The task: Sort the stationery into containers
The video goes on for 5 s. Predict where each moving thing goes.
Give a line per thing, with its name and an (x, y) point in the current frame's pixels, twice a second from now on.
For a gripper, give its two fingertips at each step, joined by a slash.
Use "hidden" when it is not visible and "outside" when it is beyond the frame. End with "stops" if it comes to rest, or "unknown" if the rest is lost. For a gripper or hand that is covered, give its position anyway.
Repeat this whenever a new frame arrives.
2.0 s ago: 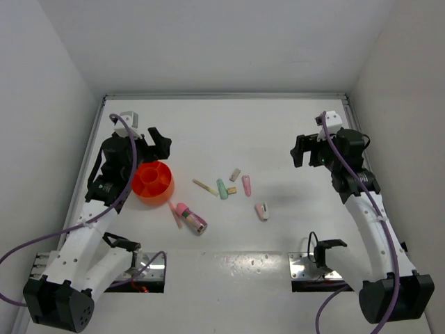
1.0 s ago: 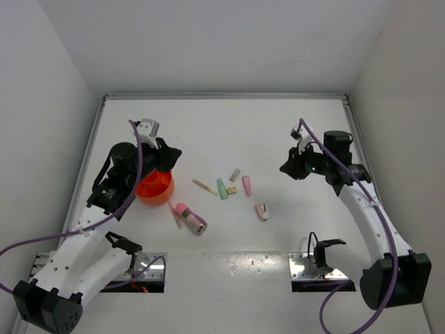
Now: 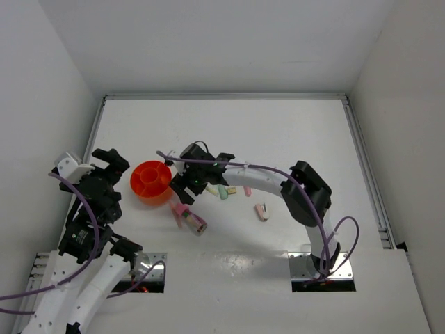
clear tube with pink cap: (192, 219) (192, 219) (199, 219) hidden hidden hidden hidden (150, 174) (150, 175) (151, 177) hidden
robot's left gripper: (92, 168)/(113, 149) (90, 169)/(110, 150) (90, 169)/(109, 151) (90, 169)/(109, 151) (91, 169)/(110, 152) (90, 170)/(108, 153) (89, 170)/(107, 153) (89, 170)/(107, 153) (89, 170)/(107, 153) (95, 166)/(108, 155) (169, 181)/(180, 180)
robot's right gripper: (183, 201)/(194, 186) (180, 213)/(189, 199) (186, 212)/(192, 203) (185, 194)/(190, 185) (153, 157)/(159, 147) (141, 153)/(147, 144) (143, 166)/(148, 157) (146, 169)/(151, 160) (148, 175)/(153, 166) (145, 168)/(150, 159) (219, 127)/(220, 127)

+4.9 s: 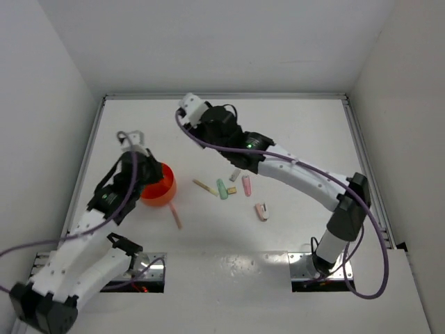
robot's left gripper: (160, 166)/(163, 165) (185, 208)/(196, 205) (179, 216)/(190, 211) (171, 219)/(181, 213) (171, 216)/(179, 212) (170, 214)/(177, 210) (172, 215)/(179, 212) (178, 214)/(180, 213) (206, 216)/(209, 215) (203, 205)/(206, 205) (170, 169)/(173, 168)
robot's right gripper: (197, 129)/(206, 120) (237, 151)/(248, 143) (244, 151)/(255, 144) (244, 151)/(255, 144) (245, 150)/(256, 144) (245, 150)/(257, 144) (247, 149)/(258, 143) stops

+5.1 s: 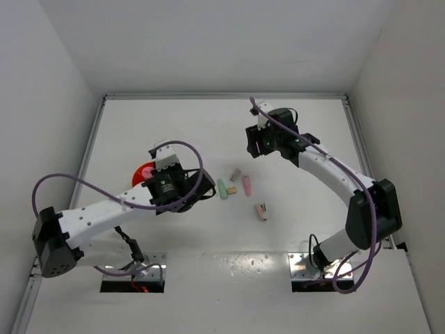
salmon highlighter pen: hidden (171, 158) (168, 164) (163, 165) (163, 166) hidden hidden hidden hidden hidden hidden
robot's left gripper: (165, 165)/(167, 163) (170, 161)/(172, 160) (163, 162)/(165, 161) (160, 165)/(162, 164) (159, 166)/(163, 165) (161, 165)/(166, 163) (191, 156)/(207, 149) (194, 169)/(201, 164) (198, 178)/(206, 173) (199, 185)/(206, 180) (202, 184)/(203, 183)
robot's right gripper: (249, 148)/(261, 143) (249, 149)/(260, 143) (249, 150)/(260, 145) (250, 150)/(261, 145) (250, 150)/(262, 145) (251, 149)/(262, 144) (253, 148)/(263, 144) (260, 146)/(263, 145) (261, 145)/(264, 144) (262, 145)/(265, 144) (264, 143)/(267, 142)

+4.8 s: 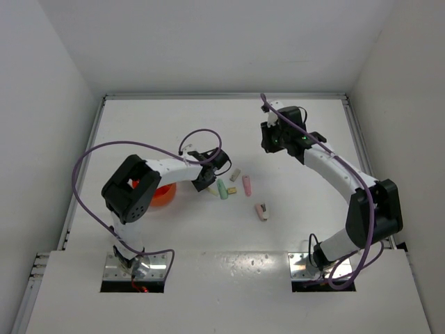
yellow highlighter pen: (205, 187) (200, 171) (185, 162) (170, 159) (164, 162) (164, 165) (164, 170) hidden hidden hidden hidden
robot's left gripper: (200, 185)/(204, 182) (201, 173)/(202, 172) (181, 153)/(182, 153) (162, 159)/(163, 158) (161, 160)/(162, 159) (159, 161)/(163, 160) (166, 158)/(166, 158) (206, 168)/(224, 167) (216, 185)/(227, 183) (216, 185)/(226, 183) (214, 180)/(219, 179)
robot's right gripper: (263, 144)/(266, 143) (264, 143)/(267, 142) (265, 142)/(268, 141) (264, 143)/(267, 142) (264, 143)/(267, 142) (264, 143)/(267, 142) (261, 144)/(269, 141) (259, 153)/(271, 147) stops

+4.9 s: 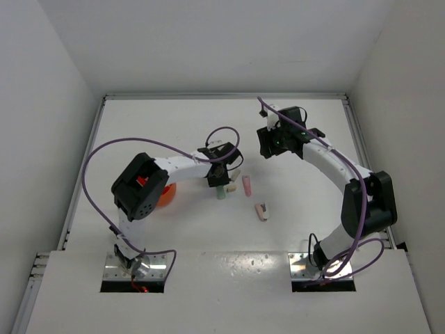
robot's left gripper: (217, 183)/(222, 182) (161, 135)/(167, 132) (133, 145)/(137, 141) (132, 149)/(137, 146) (134, 153)/(138, 149) (135, 159)/(139, 155) (133, 162)/(140, 156) (142, 145)/(144, 144) (210, 150)/(215, 151) (241, 172)/(253, 175) (243, 179)/(253, 181)
robot's right gripper: (262, 152)/(273, 147) (266, 149)/(267, 149) (265, 150)/(266, 149) (264, 150)/(265, 149) (264, 150)/(265, 149) (264, 150)/(265, 149) (264, 150)/(265, 149) (263, 151)/(266, 149) (266, 149)/(268, 148) (269, 150)/(276, 147) (273, 145)/(281, 142)

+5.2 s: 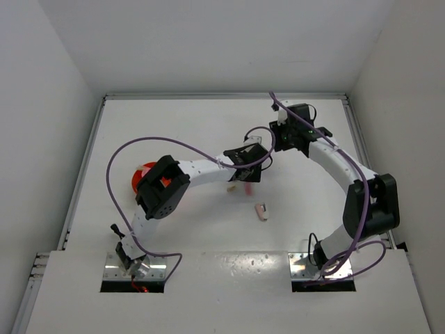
robot's left gripper: (246, 176)/(255, 177) (242, 179)/(251, 180) (242, 180)/(250, 181) (241, 173)/(246, 173) (161, 165)/(166, 162) (129, 181)/(133, 177) (118, 177)/(122, 173) (118, 172)/(122, 168) (123, 171)/(128, 167) (124, 172)/(128, 168) (125, 175)/(129, 171)

